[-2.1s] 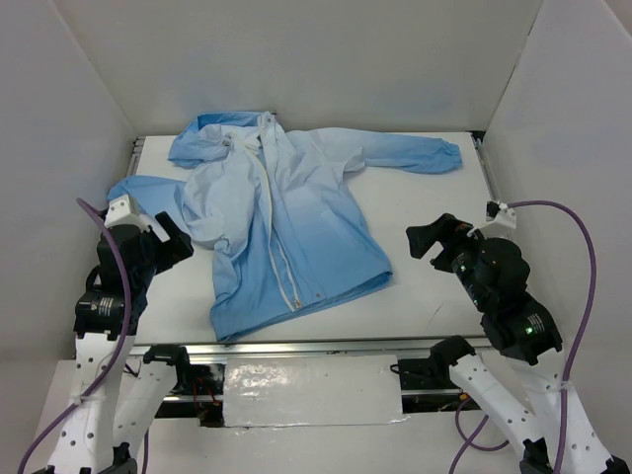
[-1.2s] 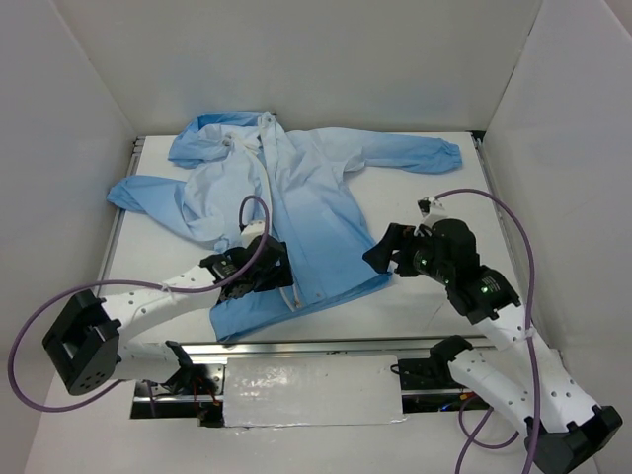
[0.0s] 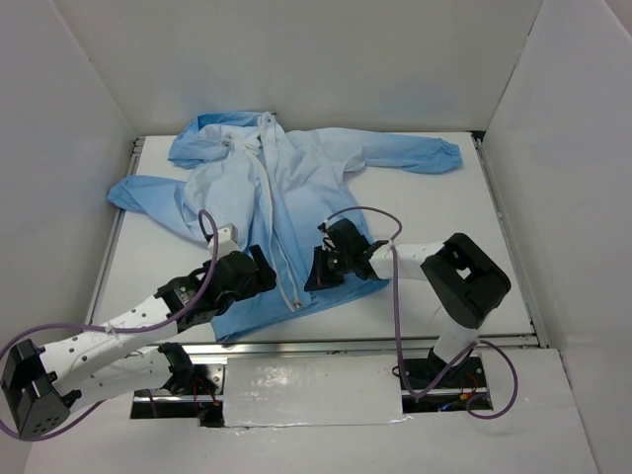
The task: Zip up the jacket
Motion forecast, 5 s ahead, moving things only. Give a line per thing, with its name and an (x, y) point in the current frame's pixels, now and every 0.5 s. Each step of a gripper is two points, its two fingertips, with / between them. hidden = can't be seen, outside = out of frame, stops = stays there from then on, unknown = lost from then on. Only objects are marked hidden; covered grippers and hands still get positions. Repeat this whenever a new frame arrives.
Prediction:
robot's left gripper: (244, 282)/(274, 273) (279, 278)/(305, 275) (302, 270)/(314, 268) (311, 272)/(319, 271) (319, 271)/(320, 271) (315, 272)/(315, 272) (308, 272)/(308, 272) (314, 267)/(314, 267) (319, 266)/(319, 266) (306, 263)/(322, 265) (259, 281)/(280, 275)
robot's right gripper: (306, 289)/(306, 289) (310, 270)/(310, 270) (320, 271)/(320, 271) (322, 272)/(322, 272) (322, 272)/(322, 272) (329, 273)/(329, 273) (327, 270)/(340, 268) (323, 282)/(335, 279) (319, 285)/(323, 284) (321, 284)/(321, 284) (324, 281)/(324, 281)

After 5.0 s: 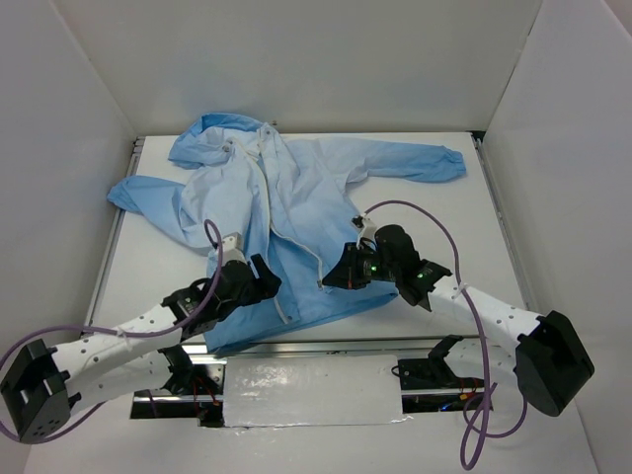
robot's left gripper: (258, 285)/(280, 279) (269, 304)/(285, 301) (263, 272)/(263, 272) (280, 282)/(281, 282) (309, 297)/(328, 300) (302, 302)/(325, 300) (303, 311)/(321, 306) (301, 316)/(319, 310) (310, 311)/(311, 310) (302, 306)/(302, 306) (290, 284)/(290, 284)
robot's right gripper: (324, 281)/(324, 281) (327, 279)/(328, 279) (333, 282)/(333, 282) (341, 277)/(341, 277) (354, 270)/(355, 270) (357, 267)/(358, 267) (354, 270)/(355, 270) (353, 271)/(354, 271) (353, 272)/(353, 272) (348, 276)/(348, 276) (325, 290)/(325, 290)

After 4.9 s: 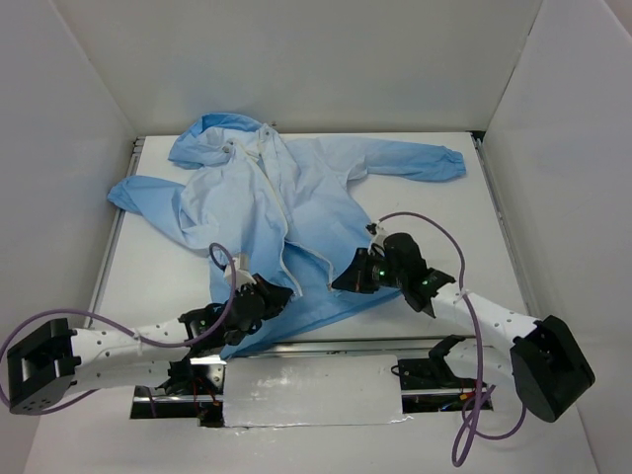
robot's right gripper: (333, 285)/(334, 285) (311, 291)/(311, 291) (310, 291)/(310, 291) (310, 289)/(310, 289) (310, 288)/(310, 288) (310, 286)/(310, 286) (311, 284)/(311, 284) (307, 283)/(307, 283) (307, 281)/(307, 281) (305, 280)/(305, 280) (305, 270)/(306, 270)

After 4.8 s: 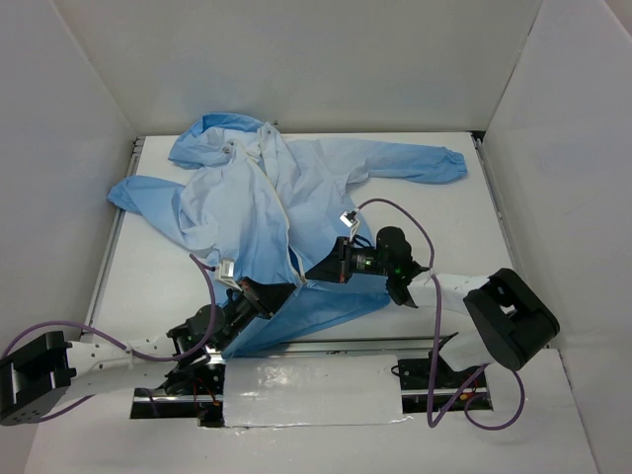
robot's right gripper: (306, 272)/(306, 272) (303, 272)/(303, 272) (304, 275)/(305, 275) (304, 272)/(306, 271) (303, 265)/(310, 263) (315, 250)/(328, 250) (319, 306)/(328, 308) (308, 306)/(316, 310) (307, 302)/(314, 306) stops

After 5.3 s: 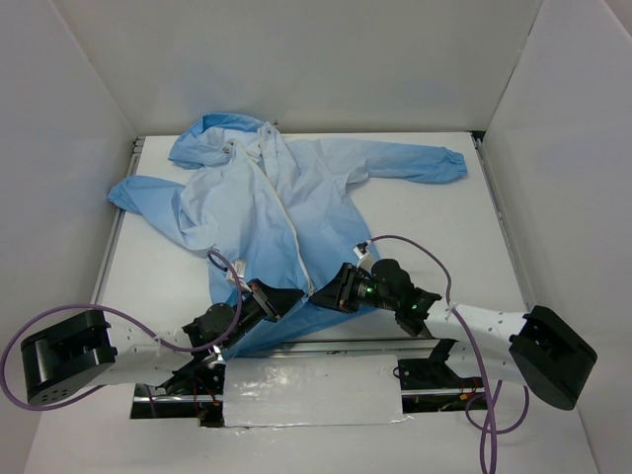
robot's right gripper: (310, 298)/(313, 300) (312, 297)/(313, 298) (313, 296)/(313, 296) (313, 295)/(313, 295) (308, 291)/(308, 291) (304, 278)/(304, 278) (308, 284)/(308, 284) (317, 292)/(317, 292) (316, 291)/(316, 291) (313, 289)/(313, 289) (298, 272)/(298, 272)

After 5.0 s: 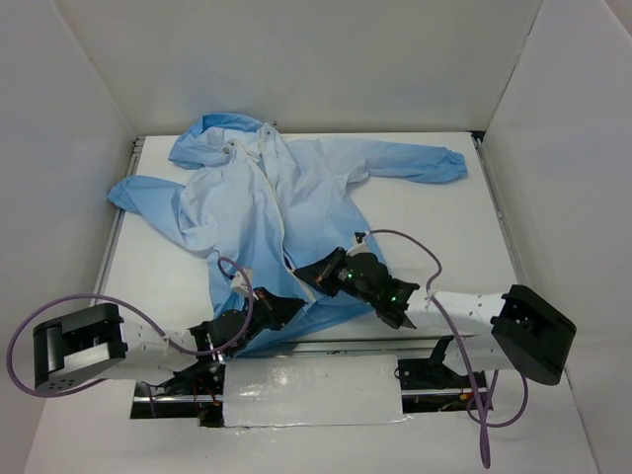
robot's left gripper: (303, 301)/(303, 301) (306, 312)/(306, 312) (304, 328)/(305, 328) (273, 298)/(297, 295) (293, 285)/(308, 282) (287, 282)/(287, 282) (299, 280)/(299, 280) stops
robot's right gripper: (296, 270)/(296, 270) (295, 233)/(295, 233) (293, 191)/(294, 192) (314, 243)/(320, 249) (329, 232)/(338, 235) (320, 260)/(328, 261) (303, 257)/(309, 259) (296, 261)/(299, 263) (298, 274)/(301, 276) (298, 270)/(301, 273) (298, 268)/(301, 270)

